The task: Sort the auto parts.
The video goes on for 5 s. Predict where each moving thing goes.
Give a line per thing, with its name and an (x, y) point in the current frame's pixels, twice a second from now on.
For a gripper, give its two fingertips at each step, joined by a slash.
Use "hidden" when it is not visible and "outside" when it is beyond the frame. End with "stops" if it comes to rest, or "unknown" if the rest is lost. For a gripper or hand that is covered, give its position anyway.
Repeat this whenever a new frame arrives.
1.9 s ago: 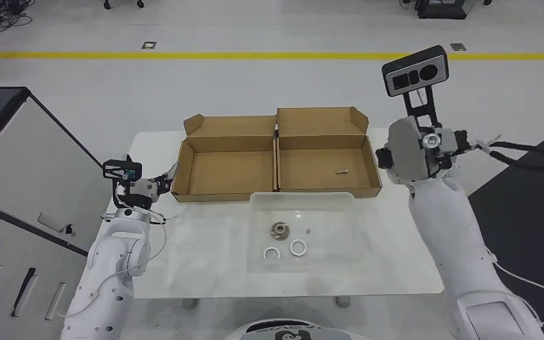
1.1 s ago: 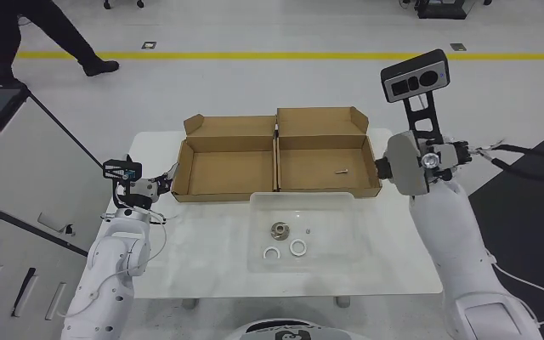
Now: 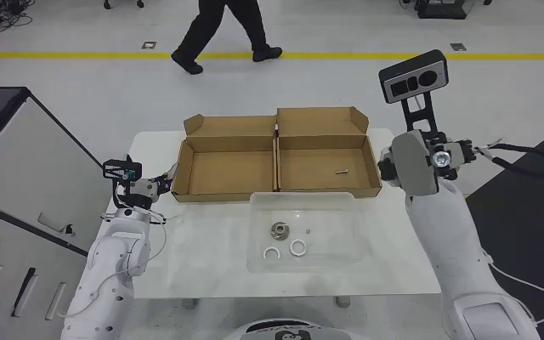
medium silver bolt: (441, 159) (343, 127) (314, 112) (316, 102) (320, 125) (323, 152) hidden hidden hidden (325, 171) (325, 171)
robot's right gripper: (425, 165)/(423, 165) (339, 132)/(339, 133) (315, 116)/(315, 116) (319, 103)/(320, 103) (323, 126)/(323, 125) (331, 154)/(331, 154) (337, 165)/(338, 165) (338, 168)/(338, 168) (325, 167)/(343, 160) (309, 153)/(348, 142) (312, 171)/(350, 152)

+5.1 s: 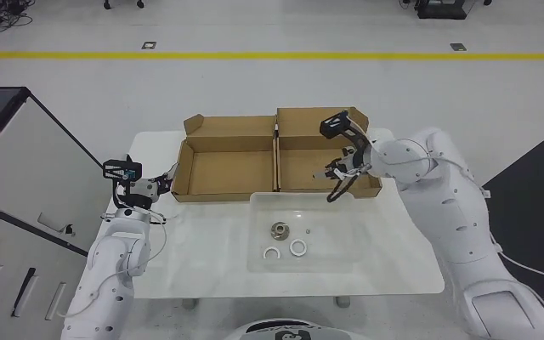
robot's right gripper: (313, 178)/(350, 157) (310, 197)/(346, 171) (304, 212)/(335, 177) (296, 235)/(318, 194) (302, 238)/(314, 214) (303, 236)/(315, 217) (304, 235)/(314, 220) (302, 235)/(312, 219) (307, 235)/(316, 221) (307, 236)/(316, 224) (311, 227)/(311, 227)

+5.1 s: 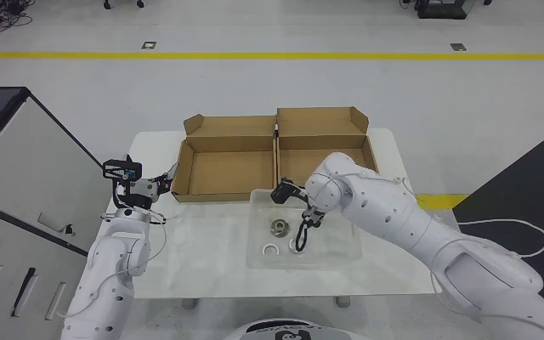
short silver bolt: hidden hidden hidden (313, 201) (325, 190) (378, 178) (425, 138) (397, 126) (392, 127) (438, 105) (432, 114)
robot's right gripper: (310, 224)/(311, 224) (312, 211)/(312, 210) (318, 206)/(318, 205) (316, 205)/(316, 204) (326, 194)/(325, 194) (375, 188)/(374, 188) (419, 152)/(418, 153) (386, 142)/(385, 142) (387, 143)/(386, 143) (440, 114)/(438, 115) (383, 138)/(382, 139)

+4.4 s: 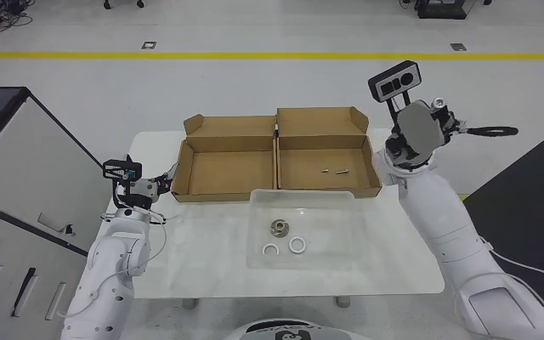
short silver bolt: (439, 104) (433, 112) (428, 120) (426, 127) (422, 126) (395, 120) (348, 115) (321, 121) (320, 140) (321, 156) (319, 168)
robot's right gripper: (433, 118)/(432, 119) (396, 131)/(395, 131) (377, 150)/(376, 150) (420, 141)/(418, 141) (419, 141)/(418, 141) (391, 134)/(390, 134) (344, 123)/(343, 123) (323, 126)/(323, 126) (323, 142)/(324, 142) (327, 157)/(327, 157) (327, 168)/(327, 168)

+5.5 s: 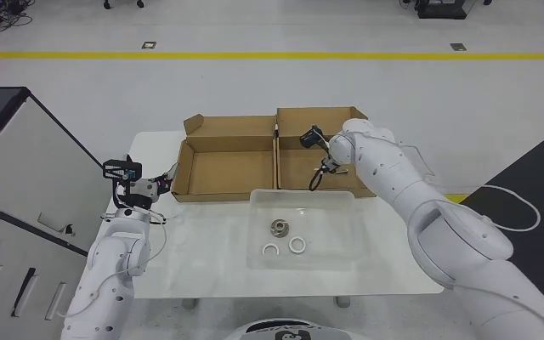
robot's left gripper: (124, 158)/(180, 165) (124, 158)/(180, 165) (124, 158)/(180, 165) (124, 158)/(180, 165) (124, 158)/(180, 165) (124, 158)/(180, 165) (124, 158)/(180, 165) (152, 147)/(202, 166) (194, 143)/(235, 175) (229, 139)/(260, 180) (268, 162)/(285, 210)
robot's right gripper: (327, 169)/(328, 169) (316, 170)/(330, 160) (299, 153)/(330, 138) (306, 142)/(332, 134) (348, 149)/(347, 153) (383, 146)/(364, 157) stops

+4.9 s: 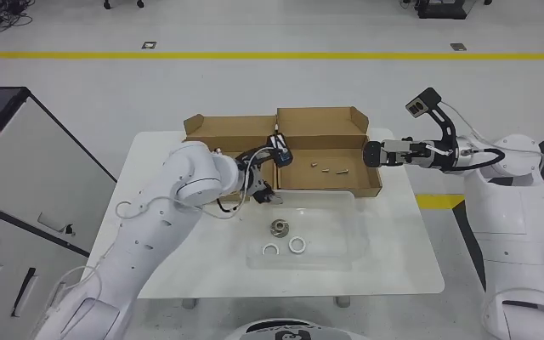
robot's left gripper: (261, 157)/(281, 205) (285, 180)/(298, 227) (291, 194)/(302, 239) (289, 197)/(301, 241) (289, 197)/(301, 241) (288, 202)/(298, 247) (293, 214)/(298, 246) (295, 224)/(298, 248) (296, 229)/(299, 250) (295, 229)/(298, 249) (295, 237)/(295, 241)

